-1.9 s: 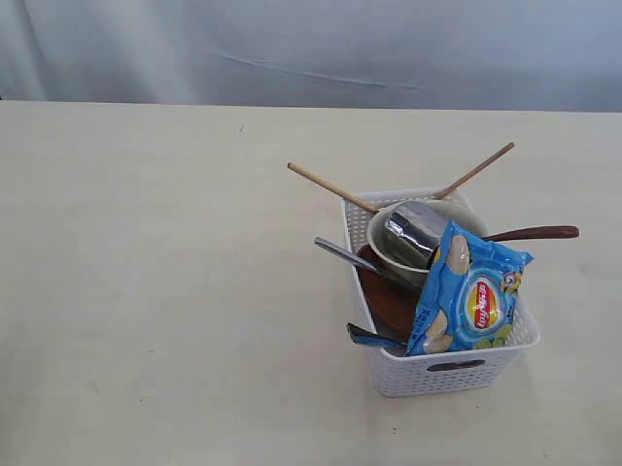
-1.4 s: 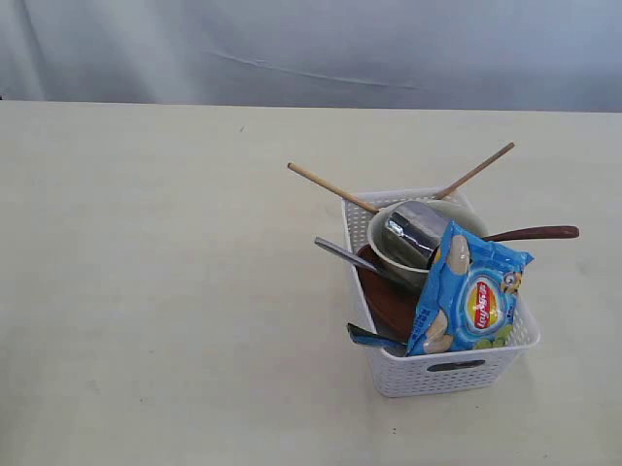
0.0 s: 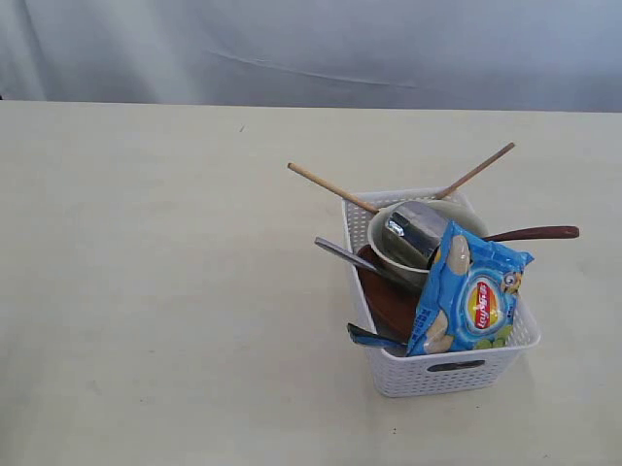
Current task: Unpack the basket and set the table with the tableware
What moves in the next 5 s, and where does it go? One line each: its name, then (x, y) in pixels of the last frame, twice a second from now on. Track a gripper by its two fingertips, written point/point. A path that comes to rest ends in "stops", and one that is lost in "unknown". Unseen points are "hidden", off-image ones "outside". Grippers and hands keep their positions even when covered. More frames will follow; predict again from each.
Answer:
robot's right gripper: outside outside (620, 33)/(620, 33) (527, 66)/(559, 68) (477, 46)/(540, 78) (469, 65)/(518, 100) (484, 75)/(504, 89) (484, 74)/(504, 89) (485, 72)/(505, 86) (494, 69)/(498, 72) (494, 64)/(498, 67)

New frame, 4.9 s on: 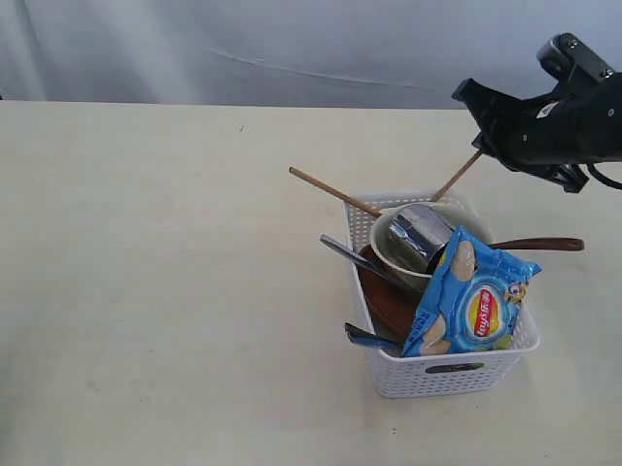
brown wooden chopstick: (441, 192) (450, 168) (458, 144) (469, 112) (422, 120) (338, 217) (263, 340) (258, 347) (261, 345) (260, 344) (263, 358)
robot's right gripper: (493, 66)/(498, 70) (504, 30)/(508, 33) outside outside outside (287, 27)/(294, 27) (250, 165)/(256, 164) (246, 166)/(251, 166) (253, 166)/(258, 166) (251, 167)/(256, 167) (255, 188)/(260, 187)

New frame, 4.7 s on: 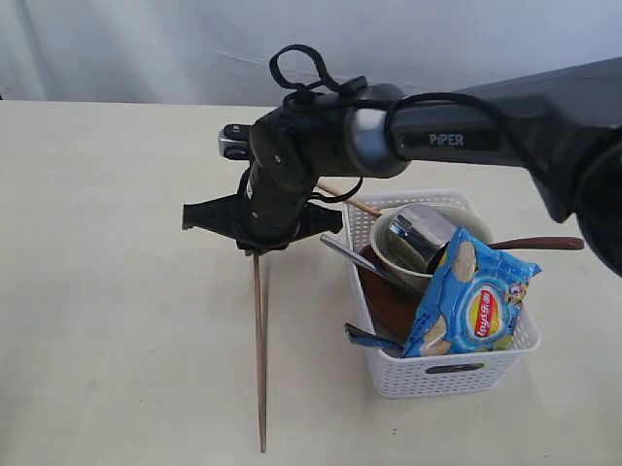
brown wooden chopstick: (259, 348) (265, 363) (271, 378) (273, 386) (300, 370) (308, 355) (308, 340) (309, 328) stops
brown wooden chopstick: (365, 208) (365, 209) (365, 210) (365, 211) (391, 207) (403, 205) (409, 204) (414, 203) stops
white plastic basket: (440, 296) (440, 296) (440, 296) (440, 296) (455, 293) (461, 292) (465, 292) stops
robot's right gripper: (253, 179)/(258, 179) (260, 193)/(264, 193) (252, 214)/(257, 214) (253, 223)/(257, 222) (282, 209)/(287, 209) (291, 184)/(295, 185) (304, 173)/(308, 173) (304, 171)/(309, 172) (294, 170)/(321, 172) (290, 161)/(323, 164) (251, 104)/(288, 115)

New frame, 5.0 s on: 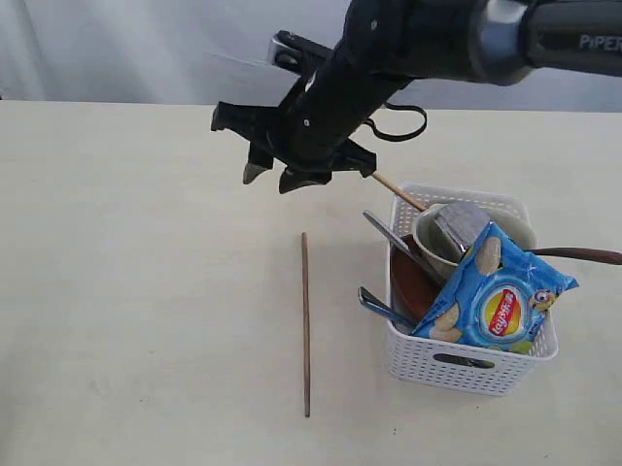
brown wooden chopstick: (414, 203) (414, 203) (414, 203) (414, 203) (414, 203) (405, 196) (368, 171) (331, 145) (305, 164) (294, 249) (284, 290)
robot's right gripper: (247, 102)/(285, 113) (396, 3)/outside (418, 53)/(446, 23) (365, 96)/(392, 65) (365, 107)/(374, 97) (369, 90)/(372, 88) outside outside outside (266, 81)/(270, 81) (268, 163)/(272, 163)

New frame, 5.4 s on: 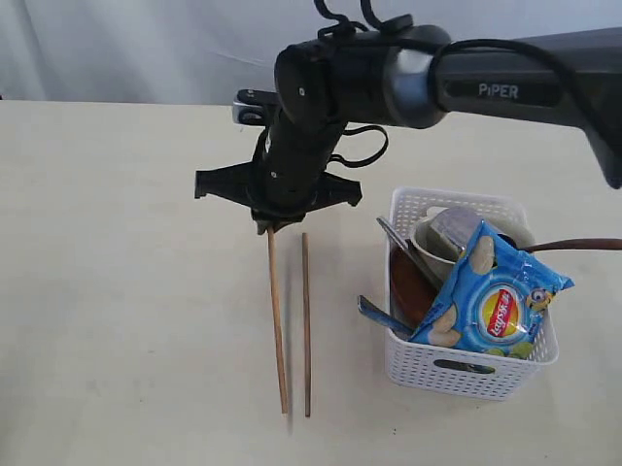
brown wooden chopstick: (277, 318) (284, 319) (291, 319) (290, 321) (291, 323) (284, 317) (277, 313) (272, 313) stops
robot's right gripper: (265, 158)/(269, 158) (278, 172)/(282, 172) (279, 165)/(282, 165) (277, 172)/(281, 172) (278, 177)/(281, 177) (276, 176)/(285, 176) (261, 170)/(297, 170) (244, 159)/(245, 159) (249, 187)/(249, 187) (276, 193)/(276, 193) (275, 203)/(275, 203)

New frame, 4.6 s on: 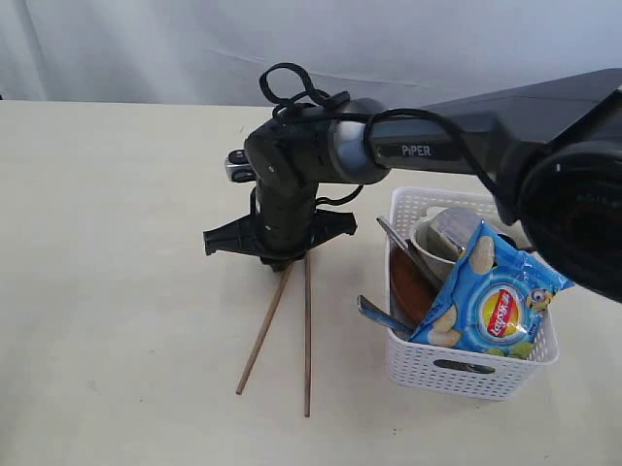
brown wooden chopstick: (271, 312) (273, 313) (286, 317) (293, 317) (300, 317) stops
robot's right gripper: (279, 193)/(279, 193) (270, 210)/(270, 210) (287, 227)/(287, 227) (281, 205)/(281, 205) outside (560, 35)/(560, 35) (532, 102)/(561, 91) (553, 132)/(589, 96) (580, 175)/(611, 137) (576, 190)/(605, 152) (587, 189)/(615, 150)

